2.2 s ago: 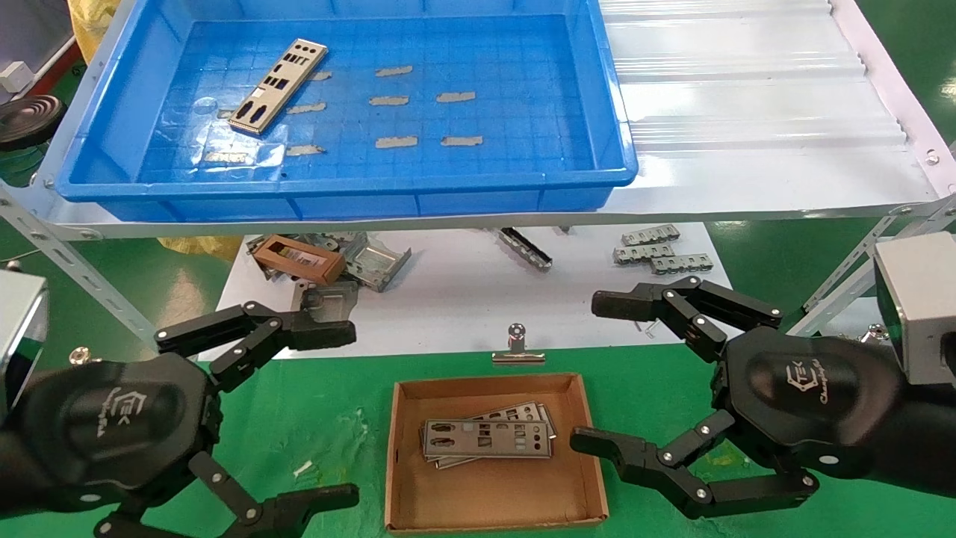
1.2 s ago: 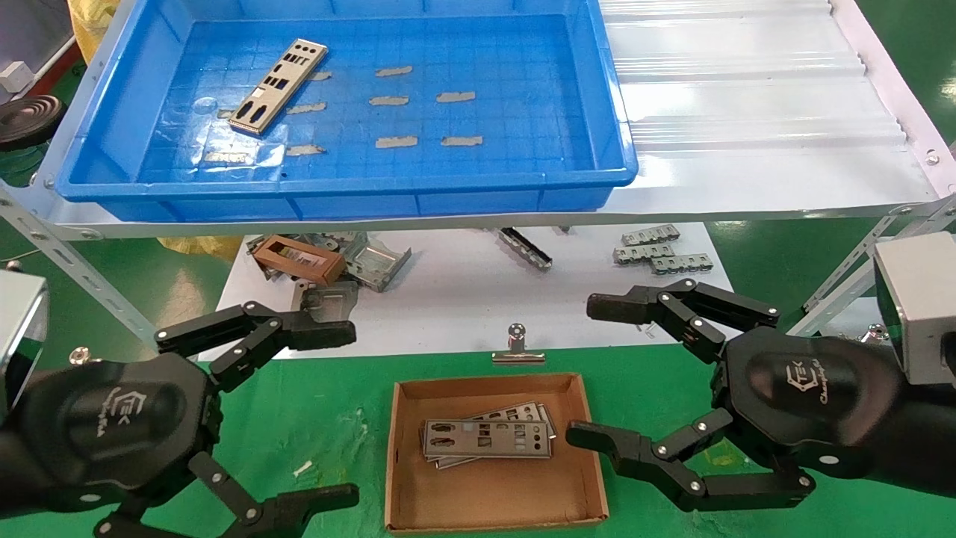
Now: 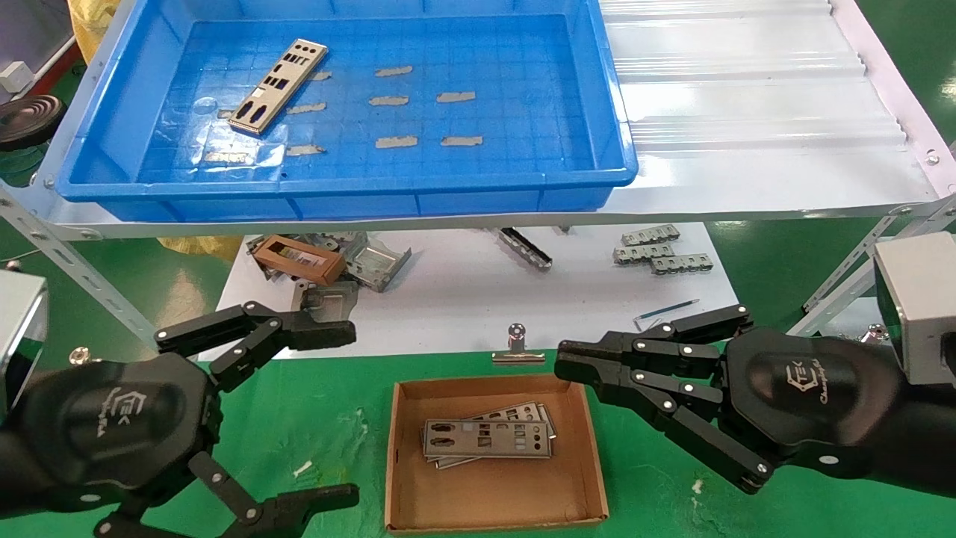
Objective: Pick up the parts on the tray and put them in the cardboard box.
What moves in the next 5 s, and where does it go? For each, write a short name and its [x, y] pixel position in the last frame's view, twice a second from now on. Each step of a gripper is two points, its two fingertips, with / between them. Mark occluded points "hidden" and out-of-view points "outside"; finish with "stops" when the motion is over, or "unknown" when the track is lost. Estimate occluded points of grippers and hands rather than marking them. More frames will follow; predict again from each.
robot's left gripper: [346, 480]/[345, 350] [359, 317]/[338, 220] [358, 78]/[312, 29] [327, 63]/[275, 32] [325, 64]/[272, 41] [322, 67]/[275, 46] [309, 58]/[280, 44] [295, 49]/[286, 44] [297, 28]/[285, 21] [311, 56]/[282, 40] [316, 69]/[275, 47]
robot's right gripper: [558, 370]/[561, 345] [558, 361]/[559, 354] [558, 360]/[559, 354] [558, 360]/[559, 354] [558, 366]/[560, 348] [561, 391]/[568, 328] [573, 423]/[584, 307] [580, 435]/[592, 300] stops

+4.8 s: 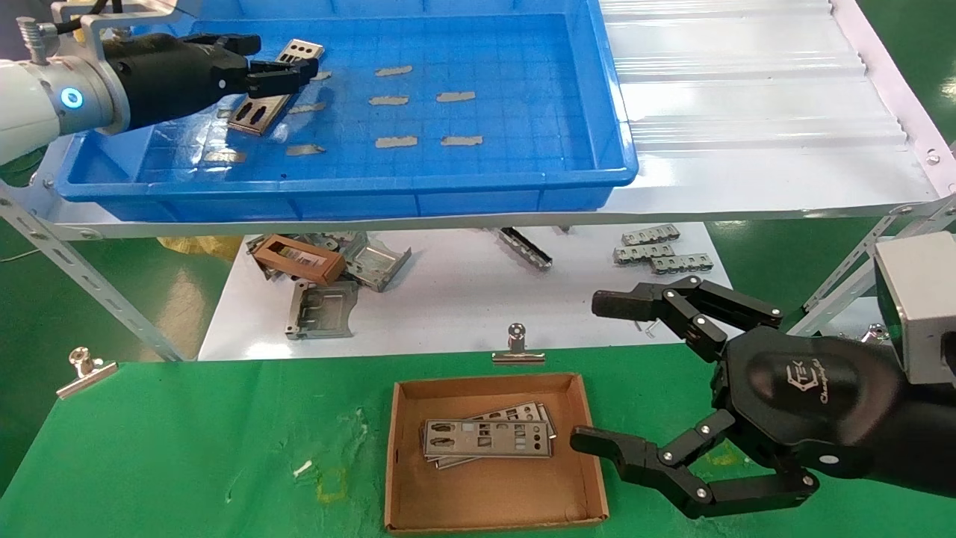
metal I/O shield plate: [278, 87] [278, 87] [280, 87] [287, 53] [323, 47] [390, 161] [441, 361] [476, 423] [474, 432] stops
robot's left gripper: [313, 65]/[274, 44] [315, 70]/[278, 51] [312, 63]/[289, 51] [314, 25]/[294, 13] outside [425, 131]/[416, 104] [466, 377]/[466, 345] [504, 431]/[504, 405] [508, 444]/[509, 417] [516, 455]/[515, 410] [522, 488]/[516, 412]

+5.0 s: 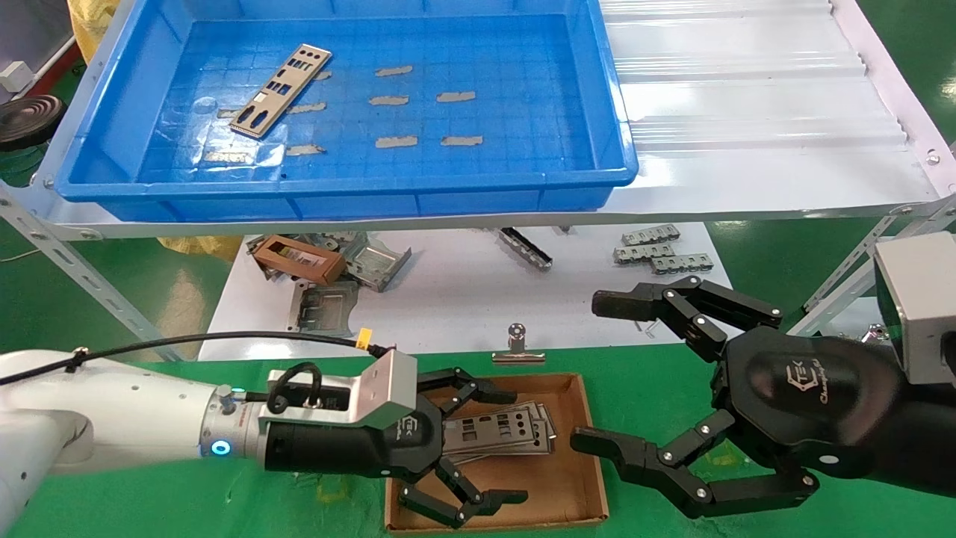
robot's left gripper: [522, 488]/[516, 412] [507, 473]/[497, 390] [468, 441]/[456, 356] [420, 427]/[409, 334] [370, 447]/[365, 335] [342, 488]/[342, 354] [344, 483]/[344, 351] stops

